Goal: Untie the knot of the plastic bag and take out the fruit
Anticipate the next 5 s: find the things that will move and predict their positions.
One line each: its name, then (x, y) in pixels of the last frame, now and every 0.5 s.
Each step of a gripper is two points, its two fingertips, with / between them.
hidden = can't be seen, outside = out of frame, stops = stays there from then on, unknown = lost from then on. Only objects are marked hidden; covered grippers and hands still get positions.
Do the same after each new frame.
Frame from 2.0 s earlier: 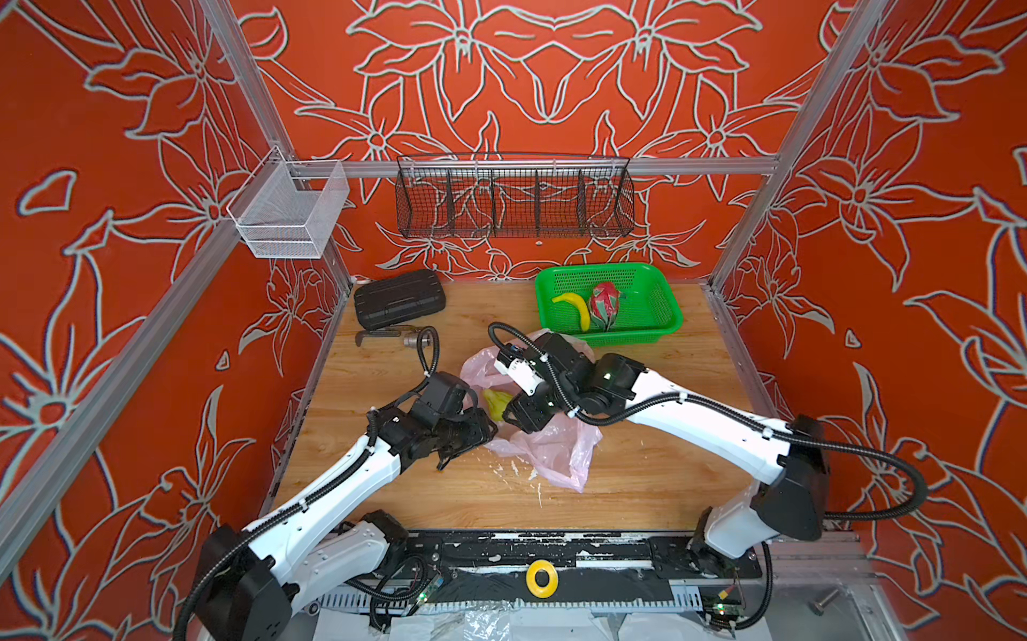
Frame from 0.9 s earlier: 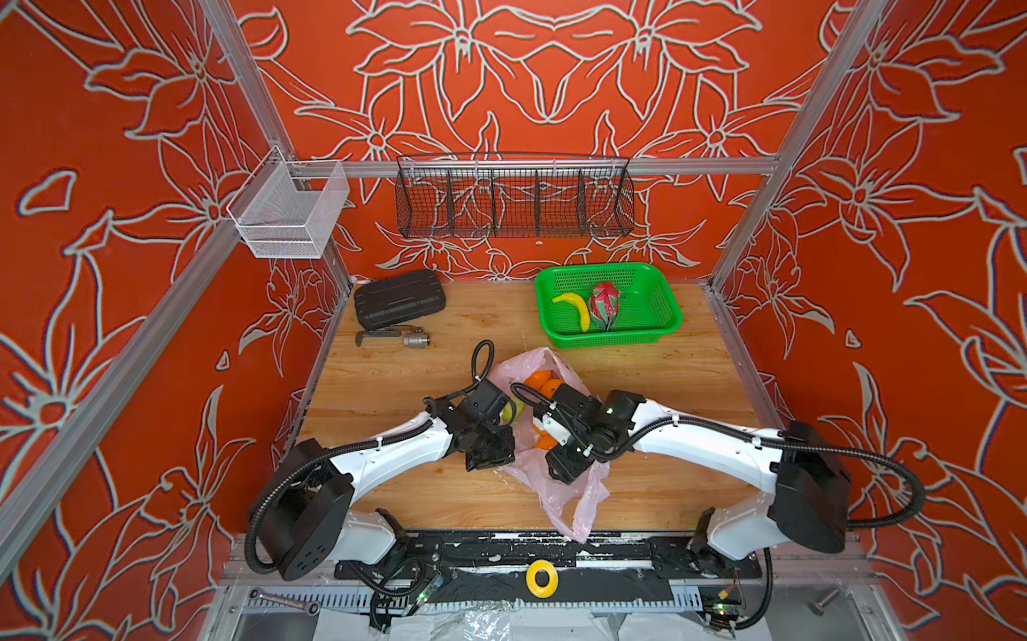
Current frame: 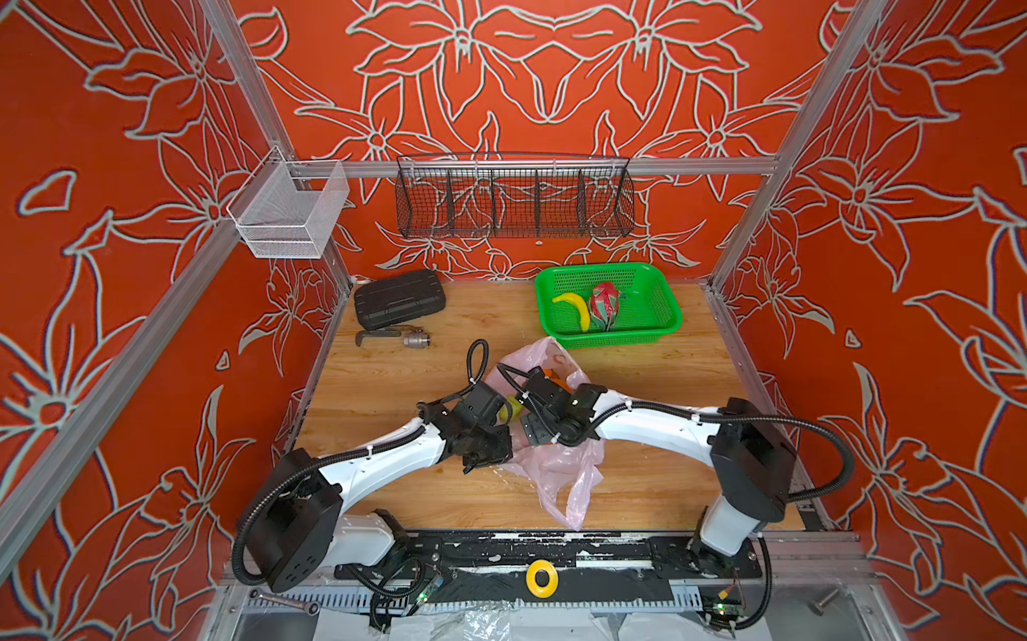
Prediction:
orange fruit: hidden hidden hidden (538, 410) (537, 412) (539, 404) (555, 369) (599, 304) (632, 288) (648, 294) (639, 309)
left gripper: (510, 454)/(507, 460) (510, 454)/(507, 460) (513, 452)/(510, 458) (519, 438)/(515, 451) (518, 416)/(515, 437) (515, 396)/(512, 425) (518, 389)/(513, 417) (538, 362)/(528, 388) (555, 347)/(543, 372) (560, 351)/(547, 375) (561, 352)/(549, 376)
right gripper: (525, 428)/(541, 441) (520, 426)/(538, 439) (522, 425)/(539, 437) (524, 412)/(538, 431) (527, 409)/(539, 432) (530, 402)/(544, 428) (542, 372)/(562, 399) (584, 308)/(599, 332) (622, 286)/(629, 308) (643, 285)/(648, 305) (635, 298)/(647, 315)

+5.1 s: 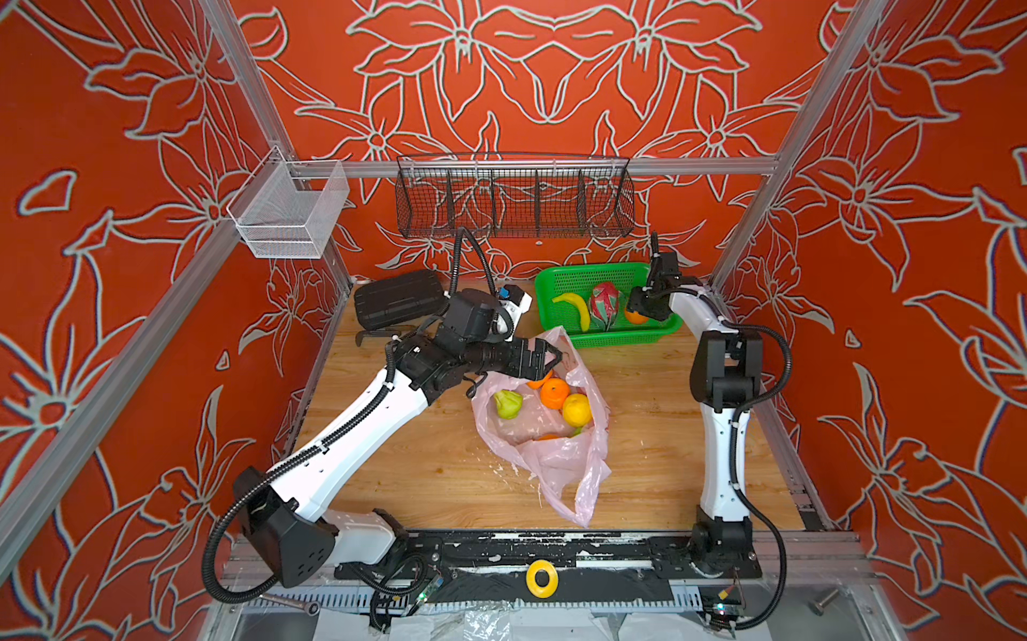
left gripper: (562, 353)/(549, 377) (552, 357)/(539, 382) (539, 360)/(529, 386) (525, 364)/(518, 390) (510, 367)/(506, 387) (500, 372)/(498, 380) (508, 378)/(505, 385) (503, 389)/(500, 396) (492, 403)/(490, 410) (485, 412)/(483, 420) (485, 412)/(483, 420)
right gripper: (632, 301)/(647, 317) (617, 308)/(640, 325) (591, 328)/(616, 348) (564, 347)/(591, 371) (534, 398)/(561, 419) (509, 465)/(535, 478) (511, 472)/(538, 487) (507, 457)/(530, 475) (500, 432)/(517, 453) (494, 413)/(506, 435) (493, 411)/(506, 430)

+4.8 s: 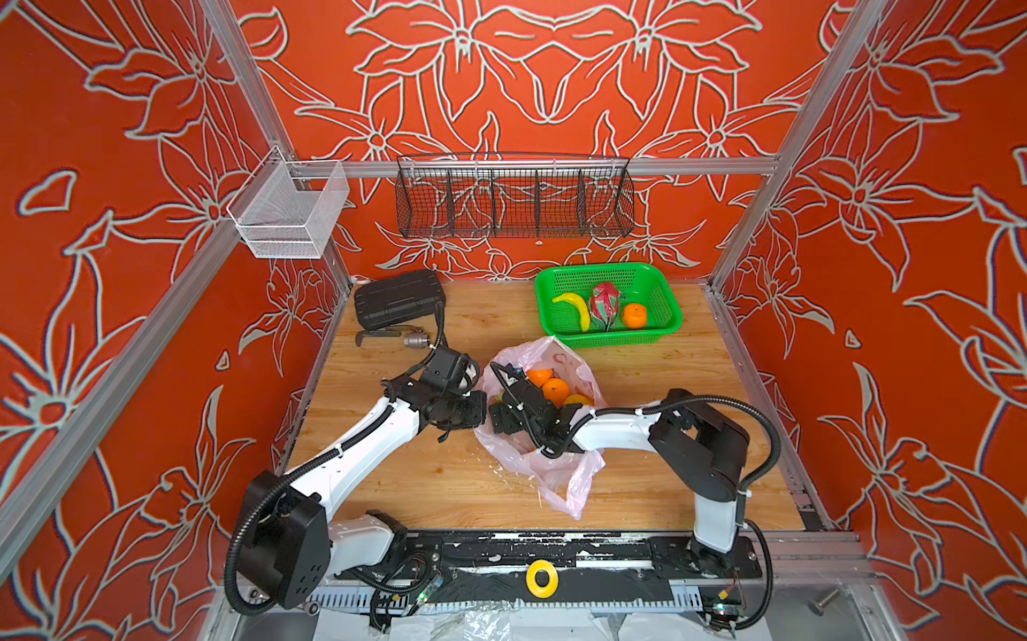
yellow-green pear: (505, 405) (505, 403) (513, 405) (517, 413) (520, 408) (528, 389) (542, 350) (581, 307) (615, 287) (632, 282) hidden
left gripper: (485, 412)/(483, 420) (486, 412)/(484, 420) (487, 409)/(486, 417) (489, 405)/(487, 413) (492, 402)/(490, 410) (497, 398)/(493, 407) (505, 385)/(498, 403) (522, 371)/(510, 396) (543, 369)/(528, 394) (560, 372)/(543, 398) (565, 375)/(546, 403)
right gripper: (491, 412)/(504, 431) (496, 408)/(510, 429) (505, 411)/(522, 431) (509, 420)/(529, 438) (510, 415)/(533, 434) (515, 395)/(538, 416) (528, 357)/(550, 376) (566, 314)/(585, 332) (602, 292)/(616, 309) (625, 283)/(633, 299) (630, 280)/(637, 295)

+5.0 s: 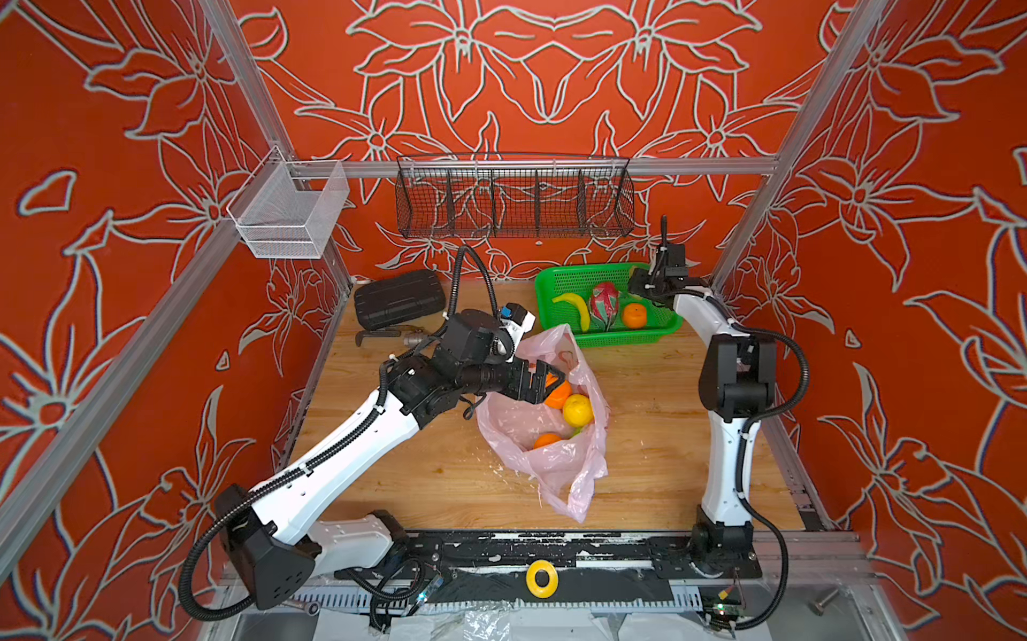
left gripper: (565, 375)/(546, 402) (566, 381)/(546, 407) (563, 380)/(544, 407) (549, 377)/(532, 406) (538, 366)/(527, 396) (538, 353)/(529, 376) (537, 342)/(531, 358) (531, 357)/(526, 369) (525, 371)/(522, 380) stops
right gripper: (631, 279)/(637, 295) (624, 290)/(639, 301) (618, 292)/(642, 304) (630, 282)/(644, 300) (582, 329)/(602, 351) (552, 382)/(576, 401) (524, 432)/(553, 448) (540, 439)/(561, 458) (555, 446)/(570, 468) (557, 435)/(572, 456) (558, 420)/(572, 441)

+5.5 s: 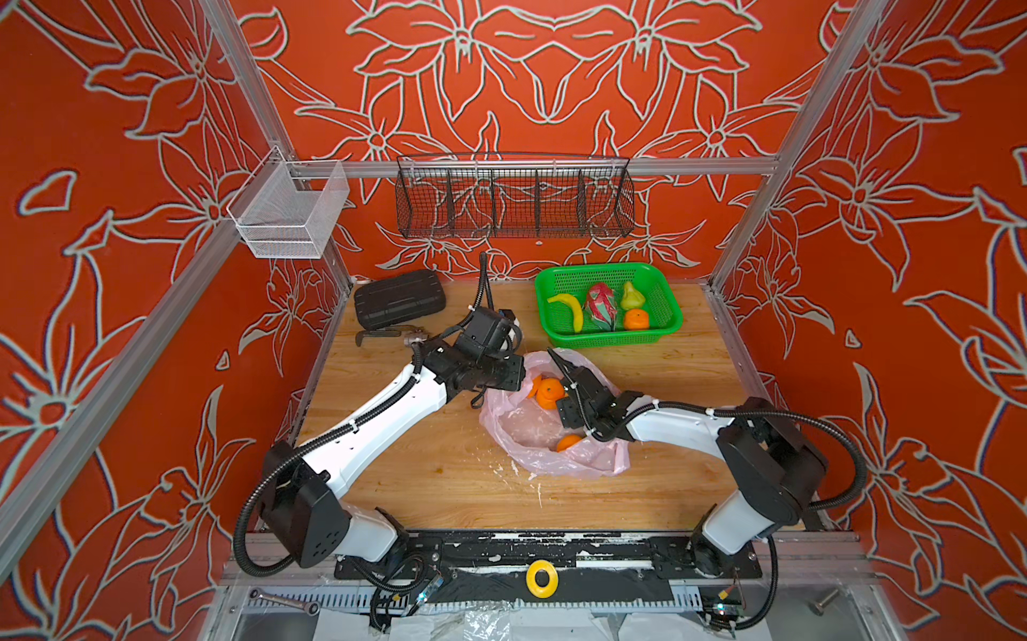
pink plastic bag: (552, 418) (554, 420) (555, 422) (554, 423) (550, 425) (546, 429) (543, 436) (535, 436) (535, 429) stops
yellow lemon: hidden (571, 404) (566, 403) (563, 392) (569, 366) (581, 330) (603, 305) (593, 297) (570, 298) (561, 304) (558, 312)
left gripper: (522, 380)/(518, 388) (522, 380)/(518, 388) (522, 380)/(519, 388) (524, 379)/(520, 388) (521, 385)/(517, 394) (514, 399)/(511, 407) (493, 411)/(490, 419) (478, 411)/(474, 420) (482, 381)/(479, 403) (489, 370)/(485, 395) (494, 367)/(491, 393)
right gripper: (558, 407)/(573, 426) (557, 408)/(574, 426) (551, 409)/(573, 424) (546, 398)/(571, 416) (551, 370)/(575, 393) (563, 332)/(583, 357) (585, 305)/(601, 329) (579, 291)/(588, 312) (559, 288)/(570, 306) stops

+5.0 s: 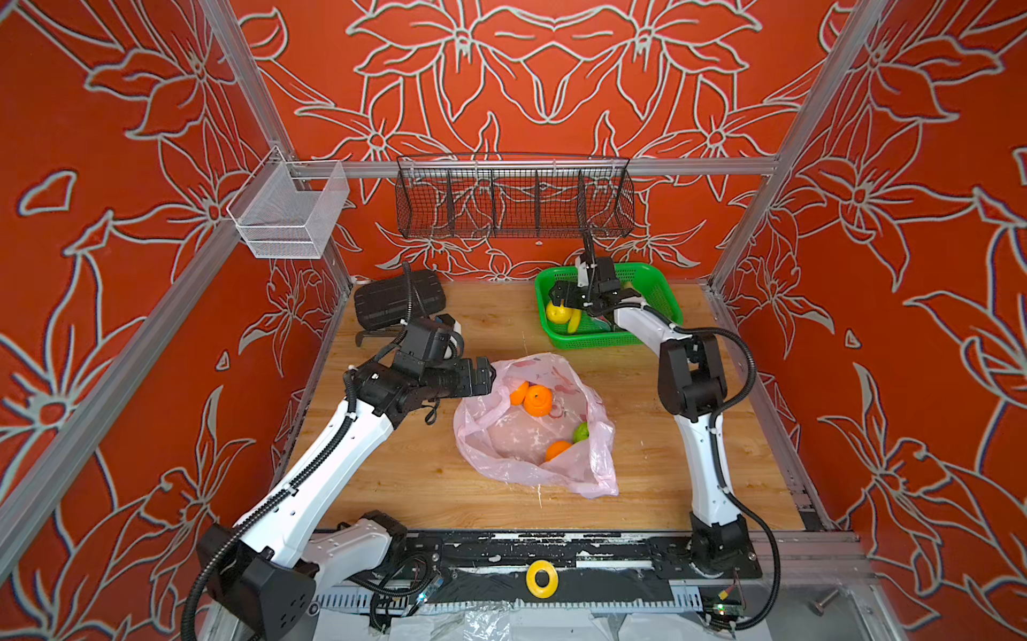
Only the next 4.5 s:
pink plastic bag: (536, 426) (536, 426) (536, 426) (540, 428) (545, 435) (549, 441) stops
left gripper: (494, 367)/(491, 393) (502, 378)/(492, 403) (508, 383)/(498, 404) (500, 384)/(495, 396) (497, 382)/(494, 391) (498, 379)/(495, 387) (501, 378)/(497, 386) stops
right gripper: (552, 292)/(568, 308) (567, 286)/(586, 310) (546, 340)/(576, 367) (524, 400)/(556, 424) (527, 449)/(555, 473) (534, 483)/(558, 508) (532, 476)/(553, 502) (525, 459)/(545, 484) (526, 455)/(546, 478) (529, 449)/(548, 473)

